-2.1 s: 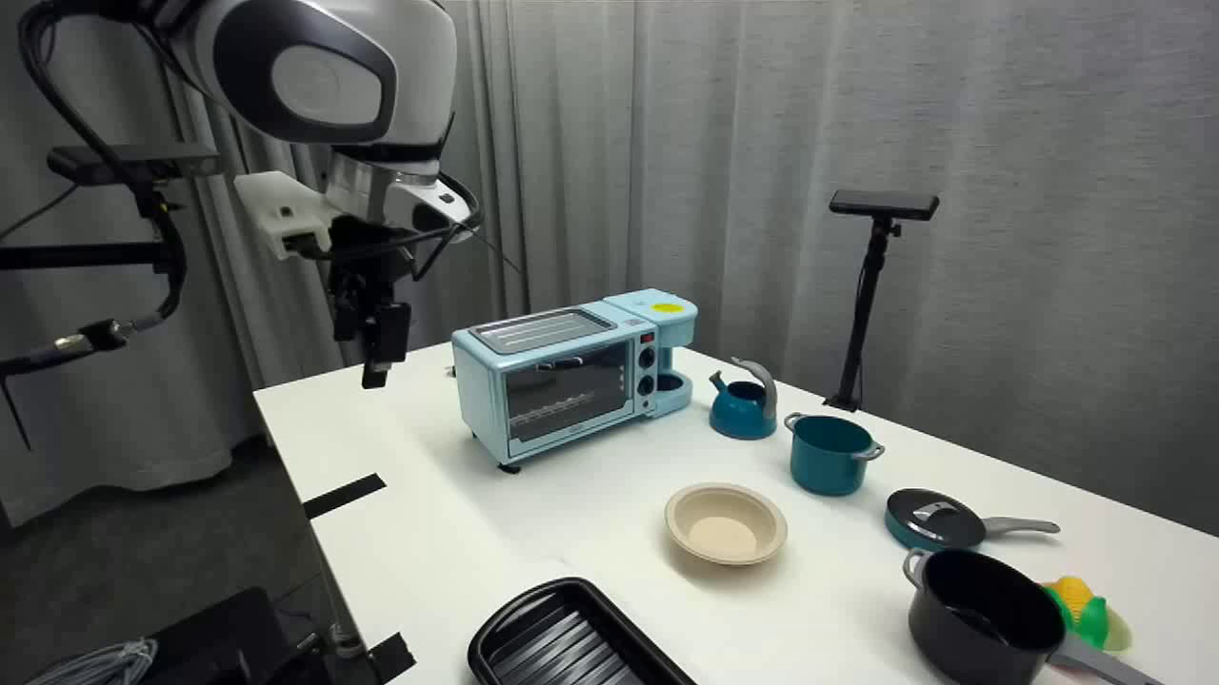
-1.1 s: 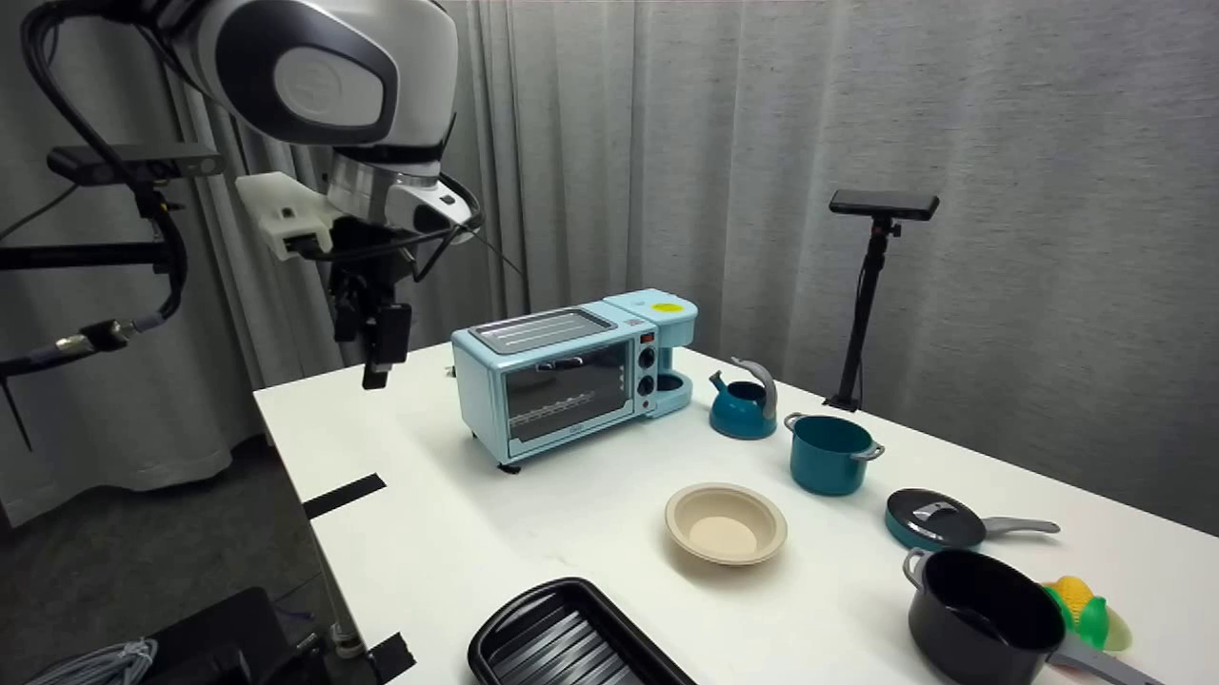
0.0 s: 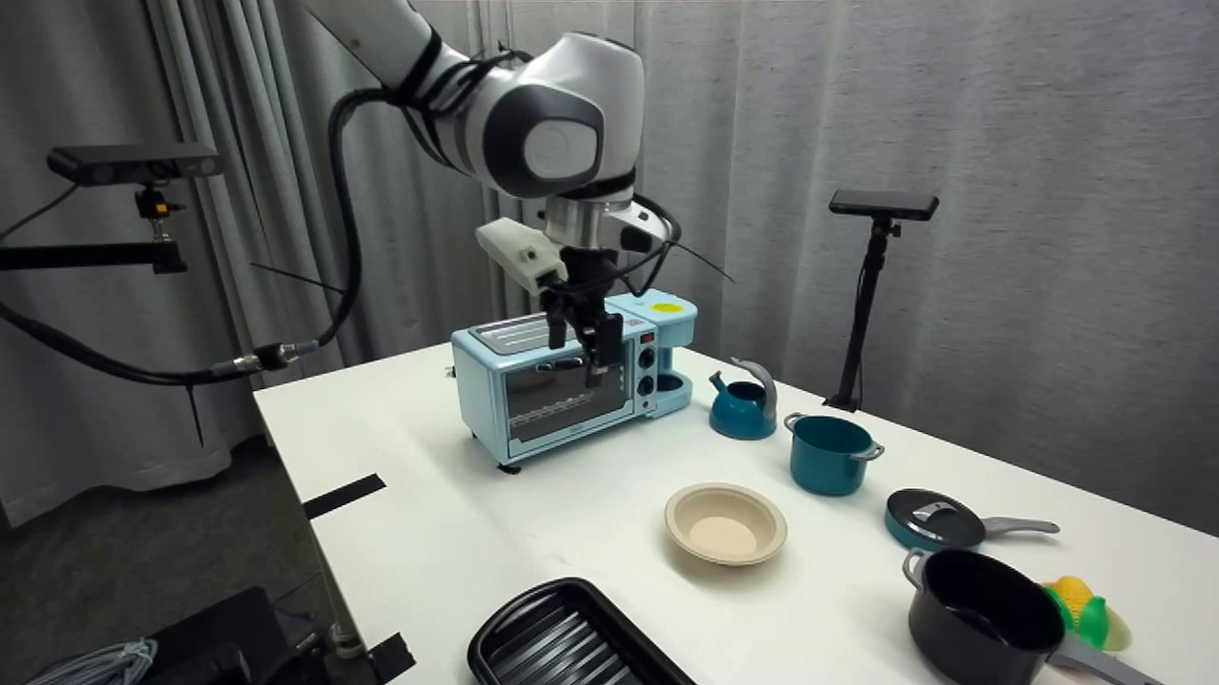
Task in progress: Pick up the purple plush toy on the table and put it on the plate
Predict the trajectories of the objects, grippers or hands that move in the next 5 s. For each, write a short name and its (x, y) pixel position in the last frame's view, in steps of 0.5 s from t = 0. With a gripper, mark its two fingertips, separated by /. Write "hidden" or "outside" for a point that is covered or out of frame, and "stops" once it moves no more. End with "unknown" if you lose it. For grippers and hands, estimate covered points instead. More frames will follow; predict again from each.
beige plate: (726, 525) (726, 525) (726, 525) (726, 525) (728, 526) (748, 534) (760, 540) (733, 543) (712, 548) (693, 553) (680, 568)
gripper: (593, 384)/(559, 349) (675, 421)/(638, 386) (727, 473)/(689, 436) (752, 515)/(714, 474) (764, 546)/(726, 500) (787, 578)/(746, 526) (762, 597)/(725, 544) (739, 618)/(704, 561) (701, 618)/(669, 561) (702, 643)/(670, 581) outside/(685, 614)

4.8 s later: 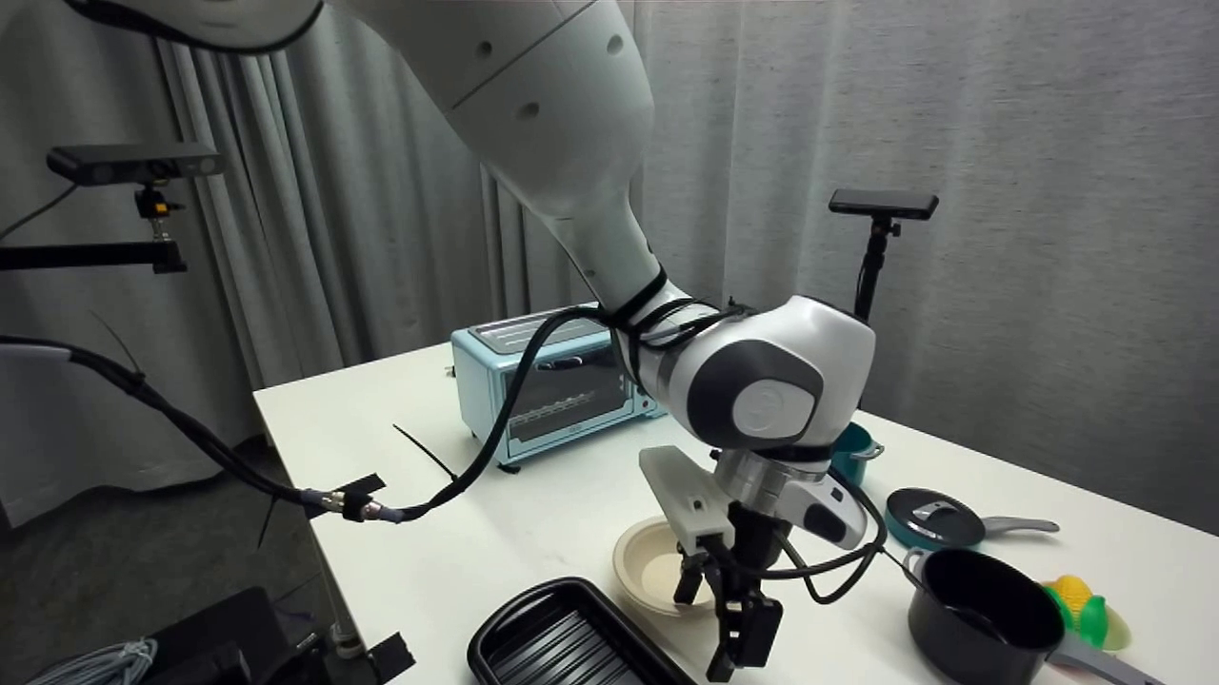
gripper: (716, 678)/(683, 607) (720, 673)/(684, 601) (764, 609)/(718, 544) (838, 622)/(784, 550) outside/(815, 606) outside/(827, 641) outside/(853, 681) outside outside/(901, 683) (852, 558)/(841, 544) (765, 523)/(755, 512)

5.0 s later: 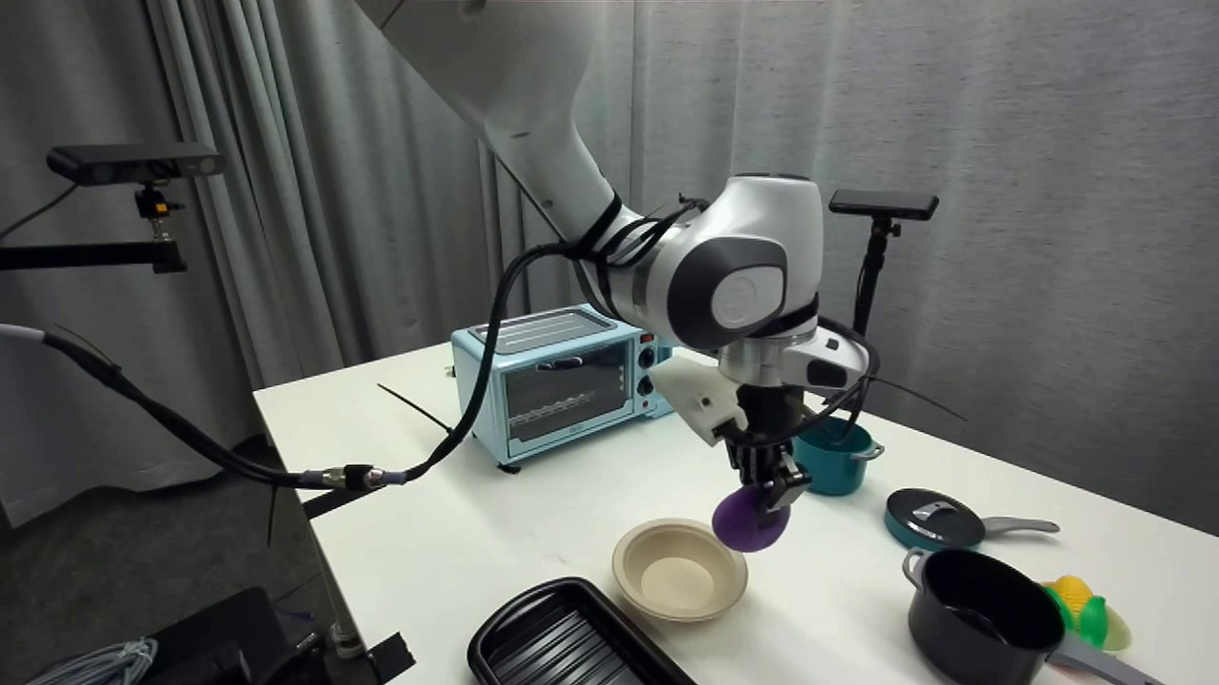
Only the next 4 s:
purple plush toy: (750, 518) (704, 537) (680, 556) (667, 562) stops
gripper: (765, 523)/(755, 512) (716, 542)/(706, 531) (692, 563)/(683, 552) (685, 579)/(665, 556) (689, 569)/(649, 527) (698, 541)/(655, 502) (699, 524)/(652, 489) stops

